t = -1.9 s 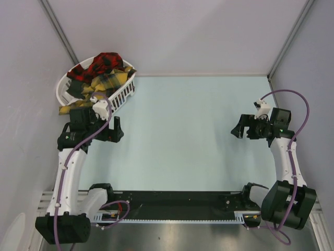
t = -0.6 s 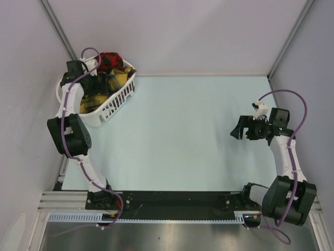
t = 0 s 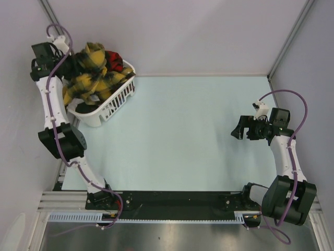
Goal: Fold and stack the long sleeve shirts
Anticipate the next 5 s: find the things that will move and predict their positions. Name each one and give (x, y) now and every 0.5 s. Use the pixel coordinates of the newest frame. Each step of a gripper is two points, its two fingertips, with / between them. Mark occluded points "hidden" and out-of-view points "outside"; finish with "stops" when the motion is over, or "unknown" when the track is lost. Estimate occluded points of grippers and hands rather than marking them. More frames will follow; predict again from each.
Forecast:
yellow plaid long sleeve shirt: (92, 76) (76, 42) (153, 66) (180, 136) (180, 136) (180, 136) (186, 130) (196, 130) (199, 123) (198, 115) (195, 116)
robot's left gripper: (85, 70)/(85, 70) (72, 25)/(72, 25) (161, 51)/(161, 51) (127, 116)/(137, 120) (146, 141)/(153, 155) (146, 153)/(148, 160) (142, 121)/(142, 121) (129, 113)/(129, 113) (120, 78)/(120, 78) (125, 58)/(125, 58) (157, 102)/(157, 102)
robot's right gripper: (232, 133)/(246, 133) (233, 132)/(247, 132) (235, 131)/(249, 131) (237, 128)/(251, 127) (208, 142)/(218, 137) (204, 149)/(214, 143) (232, 126)/(232, 126) (289, 102)/(289, 102) (297, 63)/(297, 63) (273, 41)/(273, 41) (225, 34)/(225, 34)

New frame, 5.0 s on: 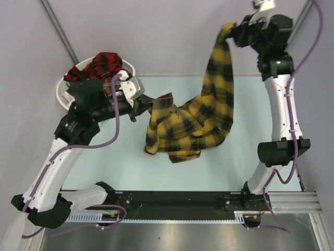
yellow plaid long sleeve shirt: (196, 115) (188, 125) (179, 134) (176, 137) (177, 135) (177, 133) (177, 132) (177, 131) (182, 131) (192, 131) (204, 125)
robot's left gripper: (157, 101)/(157, 101) (142, 129)/(143, 131) (143, 113)/(152, 128) (166, 101)/(170, 113) (165, 67)/(165, 67) (169, 51)/(169, 51) (168, 45)/(168, 45) (168, 45)/(168, 45) (179, 82)/(179, 82) (168, 115)/(175, 128) (169, 134)/(169, 134)
robot's right gripper: (231, 30)/(231, 30) (165, 80)/(165, 80) (171, 101)/(171, 101) (168, 106)/(168, 106) (217, 103)/(228, 96) (209, 134)/(222, 127) (208, 127)/(218, 122) (204, 114)/(211, 110) (226, 102)/(226, 102) (240, 92)/(240, 92) (251, 67)/(251, 67)

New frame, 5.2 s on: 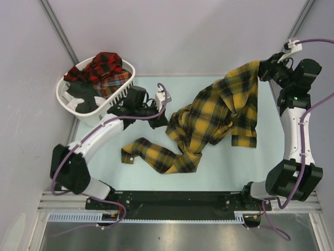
yellow plaid long sleeve shirt: (208, 121) (207, 127) (206, 131) (196, 138) (192, 141) (192, 140) (198, 124) (184, 143) (187, 142) (189, 142) (193, 140)
robot's left gripper: (170, 124)/(170, 124) (170, 110)/(179, 118) (182, 120)/(182, 120) (155, 148)/(158, 158) (156, 110)/(161, 120) (159, 105)/(163, 111) (139, 95)/(139, 95) (119, 147)/(125, 162) (138, 133)/(143, 148) (147, 135)/(151, 147) (142, 126)/(142, 126)
robot's right gripper: (252, 63)/(252, 63) (258, 83)/(258, 83) (263, 96)/(263, 96) (250, 101)/(250, 101) (248, 105)/(248, 105) (246, 107)/(246, 107) (257, 81)/(257, 81) (236, 141)/(236, 141) (239, 132)/(239, 132) (243, 122)/(243, 122) (246, 116)/(246, 116)

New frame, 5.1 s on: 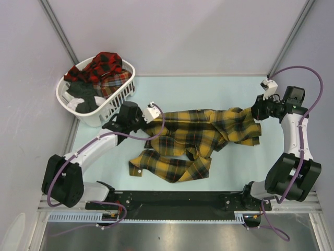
yellow plaid long sleeve shirt: (195, 140) (196, 138) (195, 138) (194, 138) (196, 138) (199, 133) (204, 119) (210, 104) (216, 88) (206, 124) (194, 142)
robot's left gripper: (140, 120)/(140, 120) (145, 124)/(149, 132) (145, 129)/(152, 142) (150, 129)/(154, 139) (145, 122)/(146, 122) (142, 113)/(142, 113) (137, 52)/(137, 52) (138, 48)/(138, 48) (82, 25)/(82, 25) (143, 71)/(143, 71) (154, 88)/(154, 88)
robot's right gripper: (246, 112)/(246, 112) (245, 105)/(245, 105) (244, 104)/(244, 104) (244, 104)/(244, 104) (247, 104)/(247, 104) (251, 97)/(251, 97) (285, 33)/(285, 33) (321, 27)/(321, 27) outside (300, 41)/(300, 41) (249, 88)/(249, 88)

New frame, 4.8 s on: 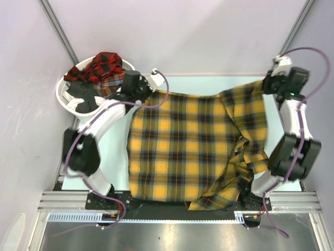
yellow plaid long sleeve shirt: (195, 146) (193, 137) (194, 137) (194, 137) (194, 137) (194, 137) (199, 128) stops
robot's left gripper: (150, 91)/(150, 91) (154, 82)/(155, 83) (145, 88)/(155, 99) (143, 137)/(148, 149) (134, 160)/(135, 175) (133, 160)/(134, 169) (139, 148)/(139, 148) (144, 122)/(144, 122) (144, 125)/(144, 125) stops
robot's right gripper: (259, 83)/(259, 83) (244, 82)/(246, 82) (250, 93)/(265, 90) (211, 142)/(213, 133) (200, 196)/(192, 182) (192, 191)/(191, 190) (204, 145)/(204, 145) (216, 125)/(217, 120) (188, 154)/(186, 143) (175, 162)/(174, 152) (177, 159)/(177, 159)

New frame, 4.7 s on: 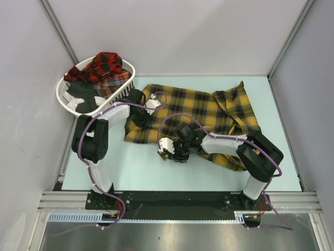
yellow plaid long sleeve shirt: (199, 124) (197, 126) (196, 127) (197, 131) (199, 132) (197, 130) (194, 137) (193, 139) stops
robot's left gripper: (144, 126)/(144, 126) (145, 123)/(145, 123) (134, 149)/(134, 149) (128, 161)/(128, 173) (155, 134)/(157, 150) (184, 147)/(183, 159) (177, 181)/(171, 192) (162, 135)/(166, 156) (131, 125)/(144, 138) (143, 128)/(150, 142) (158, 124)/(162, 136)
robot's right gripper: (175, 161)/(175, 156) (178, 141)/(178, 141) (213, 125)/(213, 125) (235, 151)/(235, 151) (235, 154)/(235, 154) (251, 137)/(251, 137) (223, 128)/(223, 128) (191, 129)/(191, 129) (165, 172)/(165, 172) (205, 131)/(212, 115) (236, 138)/(244, 135)

